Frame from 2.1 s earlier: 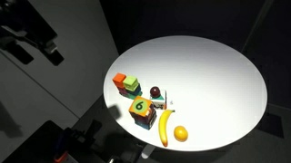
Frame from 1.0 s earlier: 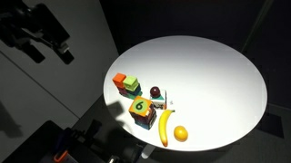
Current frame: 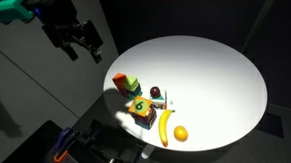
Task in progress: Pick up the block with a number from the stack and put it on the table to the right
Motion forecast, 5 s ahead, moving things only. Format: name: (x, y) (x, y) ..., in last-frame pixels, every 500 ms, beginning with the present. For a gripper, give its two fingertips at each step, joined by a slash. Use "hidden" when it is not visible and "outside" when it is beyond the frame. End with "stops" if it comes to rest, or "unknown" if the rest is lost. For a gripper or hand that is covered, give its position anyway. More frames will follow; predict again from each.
gripper: (98, 63)/(77, 61) (112, 71)/(91, 67) (125, 76)/(103, 71) (134, 77)/(111, 73) (134, 78)/(111, 73) (137, 85)/(116, 80) (146, 94)/(125, 89) (150, 105)/(130, 99) (150, 112)/(130, 105) (149, 115)/(130, 108) (149, 117)/(130, 111)

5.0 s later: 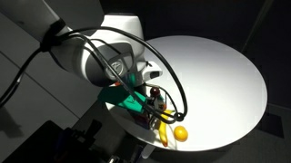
orange block with number 6: (142, 110) (145, 110) (148, 107) (151, 104) (155, 101) (165, 97) (176, 95) (185, 98) (190, 99) stops
gripper: (149, 117)/(130, 111) (148, 119)/(133, 114) (144, 117)/(141, 116) (144, 113)/(143, 113) (147, 106)/(146, 106) (156, 97)/(155, 97) (168, 95)/(168, 95) (178, 97)/(177, 97) (185, 98)/(185, 98) (188, 100)/(187, 100) (187, 100)/(187, 100)

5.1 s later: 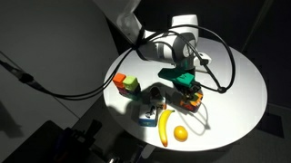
gripper: (187, 100)/(186, 100) (189, 102)/(182, 98) (188, 96)/(173, 90) (181, 89)/(166, 83) (169, 89)/(153, 84) (158, 90)/(140, 84) (147, 90)/(129, 84) (140, 87)/(121, 82) (136, 80)/(116, 75) (137, 75)/(117, 70) (138, 73)/(118, 69)

